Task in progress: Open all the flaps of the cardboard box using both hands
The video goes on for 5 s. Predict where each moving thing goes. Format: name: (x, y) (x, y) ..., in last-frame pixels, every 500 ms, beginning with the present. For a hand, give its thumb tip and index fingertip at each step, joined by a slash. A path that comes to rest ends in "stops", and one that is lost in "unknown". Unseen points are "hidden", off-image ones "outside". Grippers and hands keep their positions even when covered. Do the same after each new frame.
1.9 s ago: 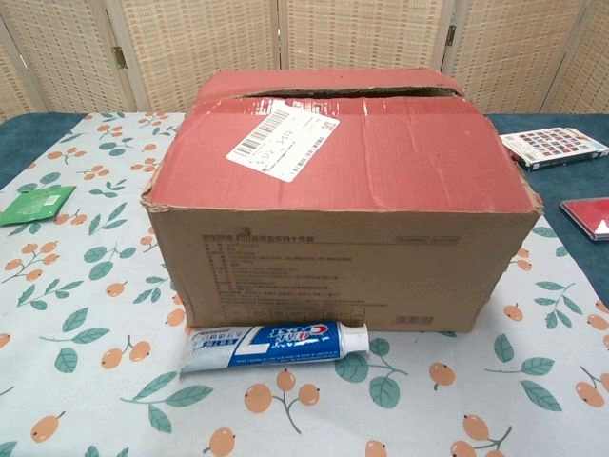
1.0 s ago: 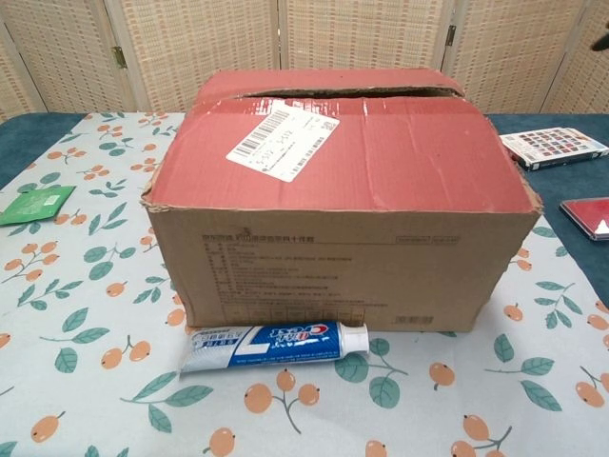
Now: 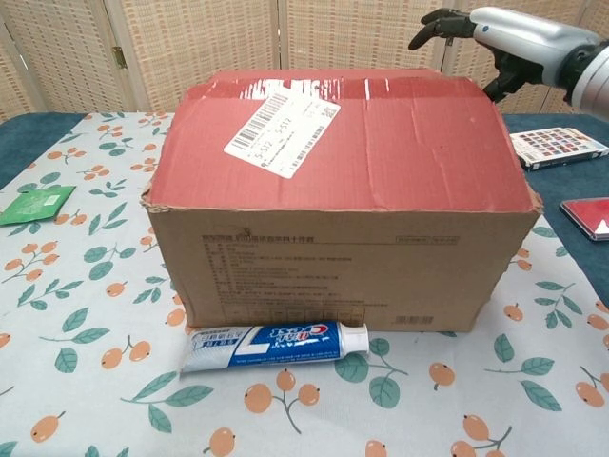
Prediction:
cardboard box with red flaps: (341, 198) (341, 187) (341, 181) (341, 195) (341, 198) (341, 198) (341, 198) (341, 198) (341, 198) (339, 186) (335, 172)
right robot hand: (454, 107)/(410, 48) (401, 45)/(383, 0) outside outside outside (517, 35)/(484, 18) (485, 58)/(458, 46) (453, 71)/(428, 60) (446, 39)/(414, 31) (447, 0)/(414, 0) outside

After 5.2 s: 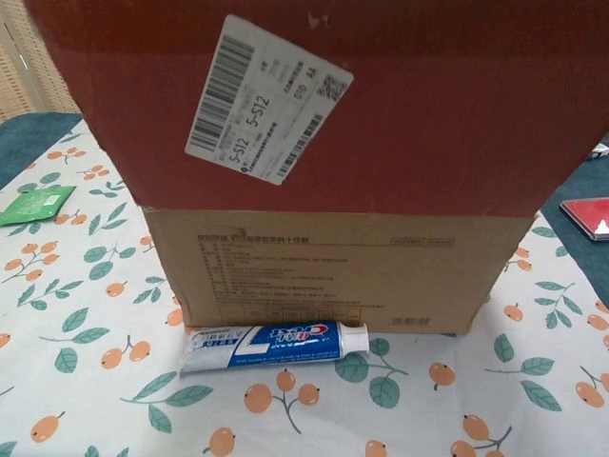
cardboard box with red flaps: (333, 167) (336, 216) (335, 241) (335, 246) (337, 246) (340, 246) (364, 241) (366, 240) stops
right robot hand: outside (449, 85)/(430, 52) (382, 52)/(402, 63) (299, 99)/(330, 95) (286, 134)/(319, 124) (306, 147)/(341, 133) (340, 89)/(379, 78) (407, 20)/(442, 5) outside outside outside

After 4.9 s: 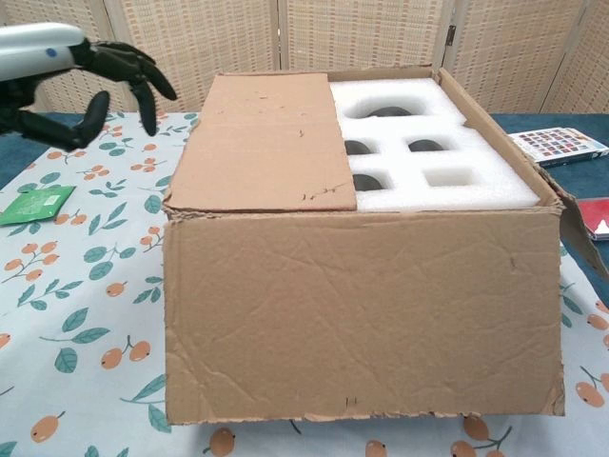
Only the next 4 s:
cardboard box with red flaps: (367, 245) (367, 245) (367, 245) (367, 245) (364, 244) (352, 239) (352, 236) (349, 233) (344, 230)
left robot hand: (104, 93)/(151, 134) (258, 92)/(290, 134) (325, 97)/(344, 140) (331, 112)/(344, 152) (324, 96)/(338, 141) (304, 61)/(320, 110) (277, 2)/(299, 60) outside outside

